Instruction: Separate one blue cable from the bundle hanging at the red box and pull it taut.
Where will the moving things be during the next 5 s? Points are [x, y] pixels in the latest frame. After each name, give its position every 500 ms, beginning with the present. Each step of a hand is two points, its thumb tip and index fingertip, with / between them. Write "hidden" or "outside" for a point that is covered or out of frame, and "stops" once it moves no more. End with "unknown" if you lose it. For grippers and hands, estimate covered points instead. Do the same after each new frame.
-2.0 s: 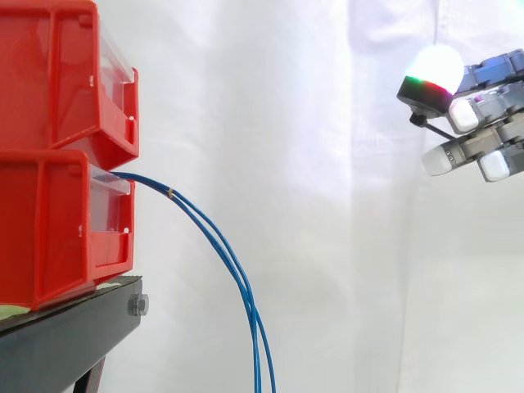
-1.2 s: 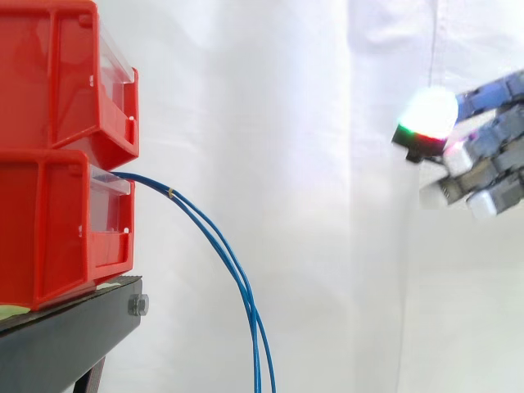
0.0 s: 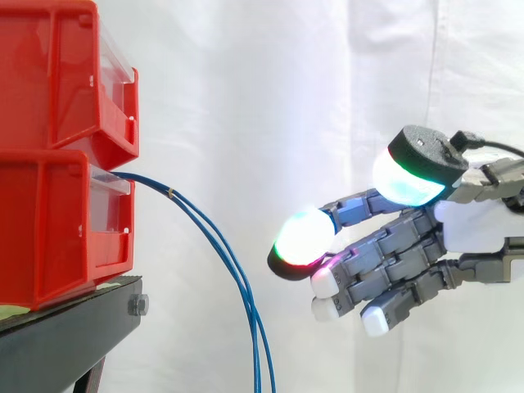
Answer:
blue cable: [228, 254] [228, 254] [228, 254] [229, 253] [231, 252] [233, 250] [253, 239] [260, 235] [261, 240] [286, 227] [295, 224]
blue cable with yellow tag: [231, 252] [231, 252] [231, 252] [232, 252] [235, 251] [239, 251] [256, 240] [263, 236] [265, 242] [288, 227] [296, 222]
blue cable: [221, 253] [221, 253] [221, 253] [222, 253] [225, 251] [228, 250] [249, 242] [258, 239] [261, 242] [287, 229] [294, 225]
five-fingered robot hand: [400, 182]/[302, 239] [341, 190]/[246, 251] [317, 188]/[220, 269] [297, 186]/[199, 281] [293, 184]/[194, 274] [289, 183]/[190, 267] [282, 173]/[193, 243] [274, 170]/[198, 236] [281, 189]/[215, 250] [290, 173]/[230, 230] [287, 160]/[237, 223]

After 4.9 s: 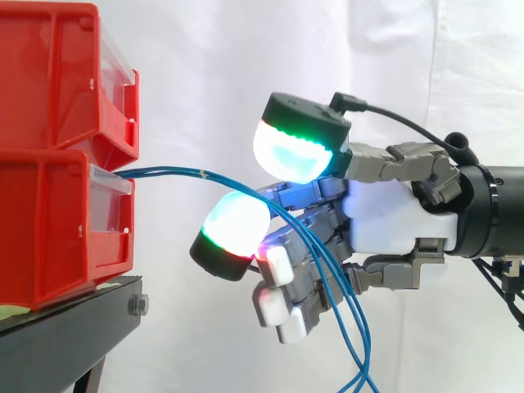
blue cable with yellow tag: [296, 223] [296, 220] [301, 220] [303, 220] [302, 220] [296, 222] [293, 222] [295, 224] [297, 226] [302, 232] [296, 233]
blue cable: [294, 225] [296, 223] [302, 221] [304, 220] [304, 218] [300, 220] [299, 223] [276, 232] [237, 245] [222, 251] [223, 252]
five-fingered robot hand: [285, 157]/[236, 223] [293, 170]/[242, 222] [287, 178]/[253, 221] [290, 183]/[257, 221] [285, 169]/[254, 220] [276, 172]/[250, 221] [276, 185]/[248, 224] [275, 186]/[247, 226] [270, 181]/[245, 228] [272, 187]/[242, 232] [278, 202]/[242, 236]

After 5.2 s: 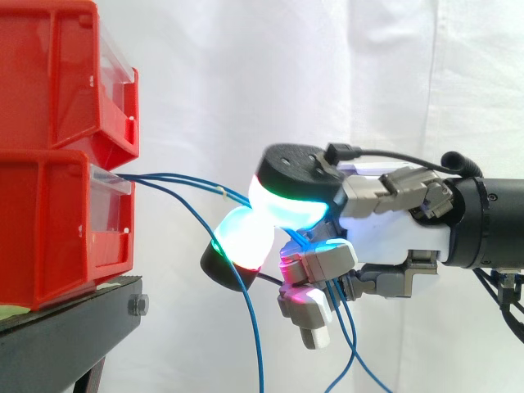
blue cable: [292, 234] [293, 233] [295, 233] [294, 232] [295, 229] [298, 227] [299, 226] stops
blue cable with yellow tag: [289, 232] [289, 230] [288, 229] [288, 230] [289, 228] [290, 222] [292, 221] [292, 221] [285, 224] [271, 231] [241, 241]
five-fingered robot hand: [282, 208]/[242, 237] [275, 194]/[245, 236] [272, 191]/[247, 237] [278, 202]/[248, 238] [294, 208]/[249, 236] [287, 184]/[250, 230] [290, 201]/[250, 227] [285, 187]/[250, 225] [282, 183]/[249, 225] [289, 204]/[248, 225] [275, 174]/[249, 223]

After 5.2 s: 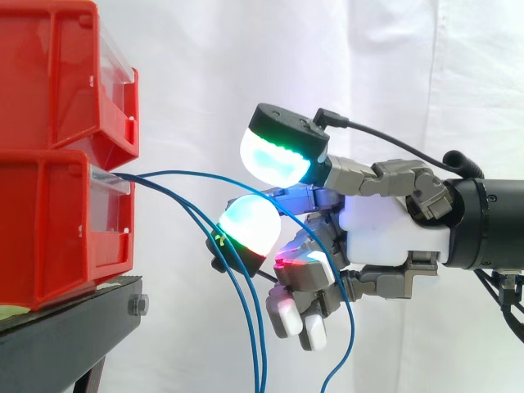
blue cable: [300, 223] [297, 225] [296, 225] [292, 227] [290, 228] [301, 209] [313, 189] [319, 178] [317, 179] [315, 180] [313, 181]
five-fingered robot hand: [269, 162]/[250, 223] [272, 156]/[250, 226] [275, 151]/[251, 227] [274, 156]/[249, 231] [267, 191]/[242, 262] [273, 173]/[246, 235] [278, 154]/[249, 208] [281, 143]/[251, 192] [279, 143]/[249, 193] [276, 143]/[247, 194] [275, 146]/[246, 195]

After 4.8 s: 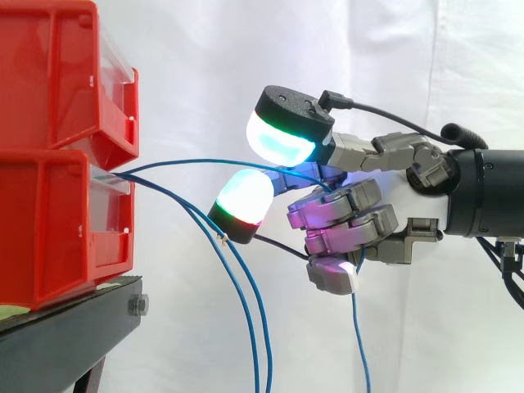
blue cable: [314, 180] [313, 182] [312, 185] [313, 192] [317, 207] [322, 220] [332, 226] [342, 231] [350, 236] stops
five-fingered robot hand: [275, 143]/[246, 195] [275, 150]/[246, 195] [275, 157]/[246, 194] [278, 166]/[250, 200] [287, 180]/[259, 214] [298, 193]/[272, 228] [323, 203]/[296, 237] [348, 212]/[321, 246] [368, 220]/[341, 254] stops

